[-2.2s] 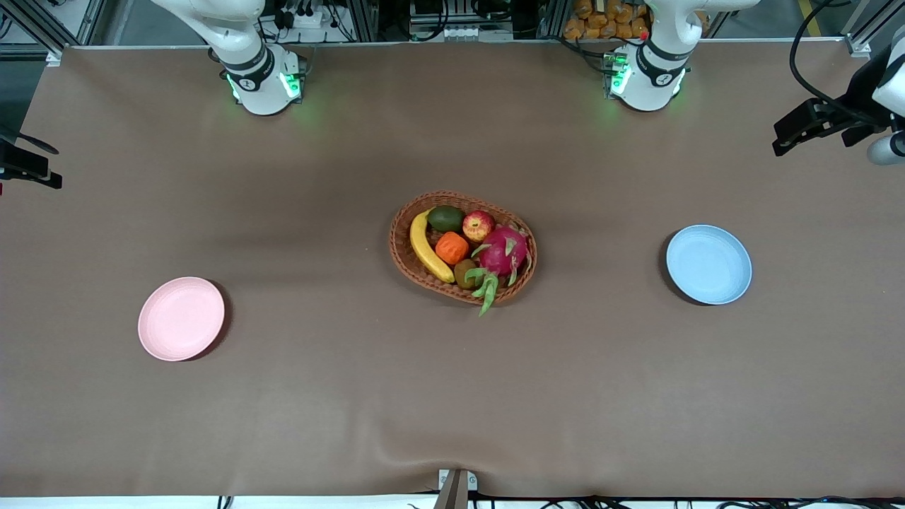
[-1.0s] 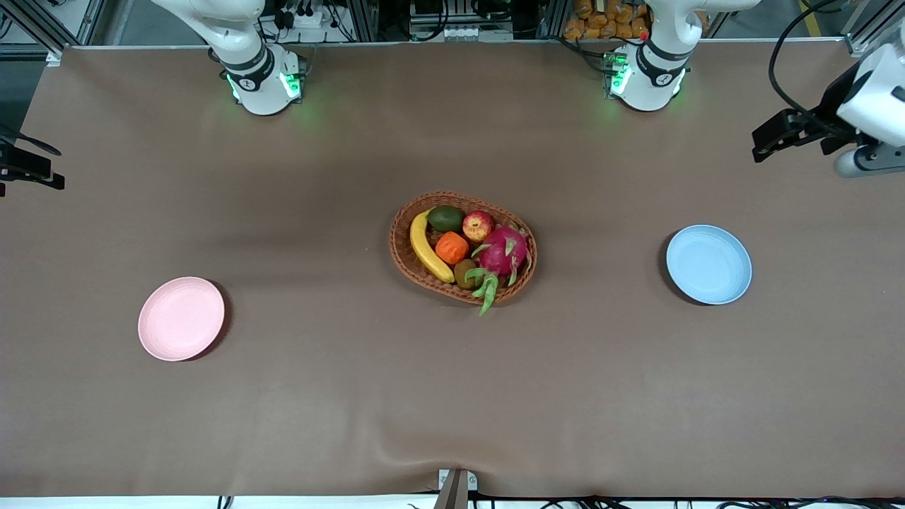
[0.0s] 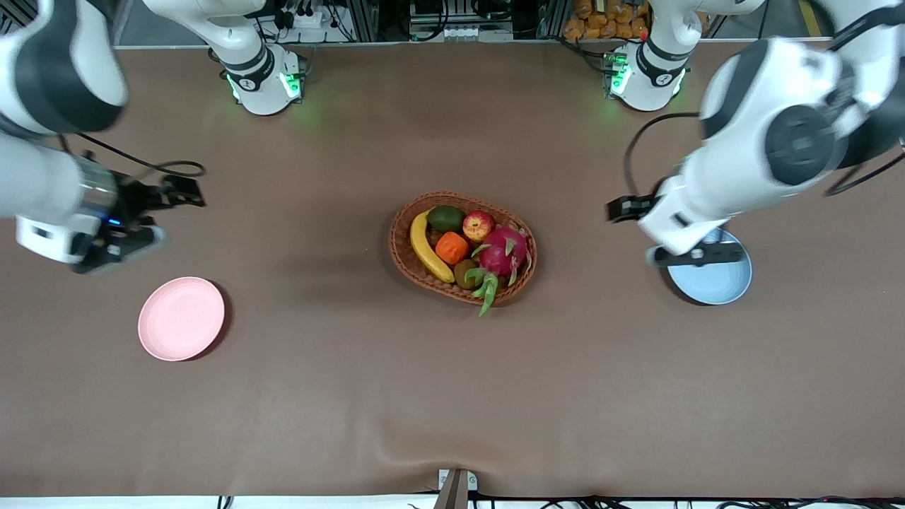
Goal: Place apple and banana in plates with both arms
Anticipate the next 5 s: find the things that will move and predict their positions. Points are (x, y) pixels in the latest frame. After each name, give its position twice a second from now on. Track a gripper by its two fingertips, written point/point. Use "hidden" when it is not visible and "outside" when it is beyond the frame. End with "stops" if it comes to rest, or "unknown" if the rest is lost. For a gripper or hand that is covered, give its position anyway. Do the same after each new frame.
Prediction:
red-yellow apple: (478, 226) (478, 226) (478, 226) (478, 226) hidden hidden hidden hidden hidden hidden (544, 217)
robot's left gripper: (616, 218)/(666, 214) (511, 204)/(553, 182) (468, 213)/(500, 187) (465, 212)/(496, 188) (461, 223)/(490, 199) (464, 227)/(492, 203) (465, 229)/(493, 206) (462, 233)/(490, 210) (464, 232)/(486, 215) (469, 220)/(493, 201) (545, 222)/(576, 203)
robot's right gripper: (156, 222)/(201, 202) (234, 235)/(273, 209) (266, 242)/(303, 216) (266, 247)/(303, 221) (245, 258)/(283, 234) (244, 258)/(282, 235) (249, 257)/(286, 234) (247, 261)/(285, 237) (244, 267)/(282, 244) (231, 260)/(269, 239) (237, 258)/(274, 237)

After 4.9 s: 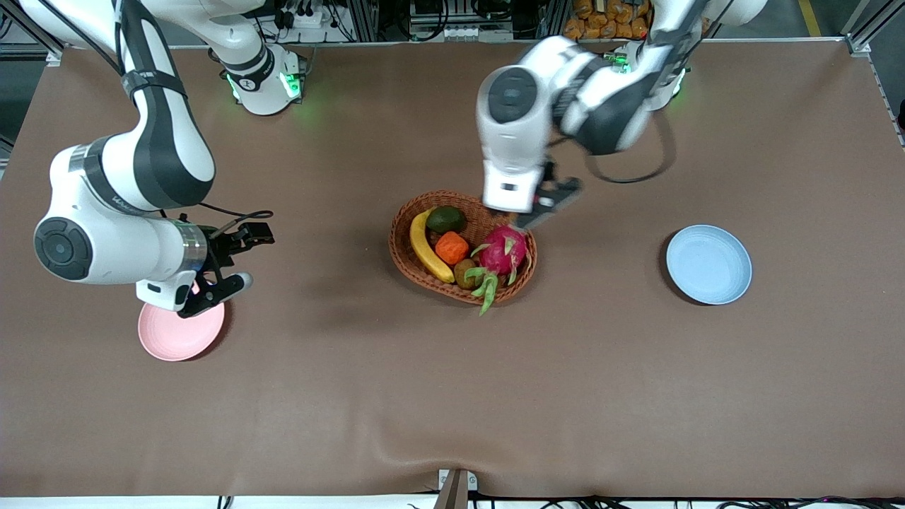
red-yellow apple: (499, 202) (645, 250) (721, 277) (738, 283) (724, 273) (713, 272) stops
robot's left gripper: (505, 212)/(534, 193) (648, 257)/(682, 242) (727, 285)/(760, 277) (714, 281)/(740, 275) (713, 270)/(738, 266) (701, 270)/(731, 265) (711, 270)/(746, 265) (723, 215)/(768, 208) (727, 163)/(778, 154) (778, 161)/(834, 146) (798, 158)/(853, 141)
robot's right gripper: (233, 259)/(270, 238) (263, 248)/(299, 222) (358, 225)/(395, 200) (382, 235)/(420, 220) (405, 244)/(442, 236) (405, 246)/(434, 241) (401, 245)/(429, 241) (404, 245)/(431, 241) (407, 248)/(432, 243) (413, 247)/(429, 244) (416, 239)/(432, 236)

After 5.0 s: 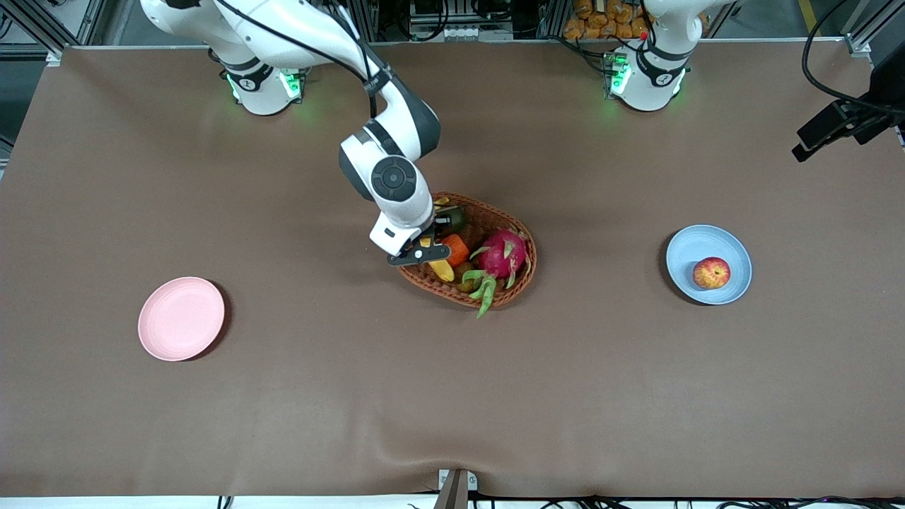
yellow banana: (431, 243) (420, 246) (364, 265) (258, 291) (190, 305) (189, 310) (187, 315) stops
robot's left gripper: (798, 157)/(853, 141) (802, 153)/(856, 138) (792, 150)/(846, 136) (762, 153)/(817, 141) (759, 156)/(815, 144) (758, 157)/(814, 145) (746, 152)/(804, 141) stops
robot's right gripper: (416, 239)/(432, 236) (411, 239)/(427, 236) (360, 255)/(377, 255) (238, 287)/(256, 286) (164, 296)/(181, 295) (168, 298)/(183, 298) (148, 314)/(179, 314) (100, 312)/(146, 309) (52, 215)/(110, 208) (25, 157)/(84, 157) (21, 157)/(80, 157)

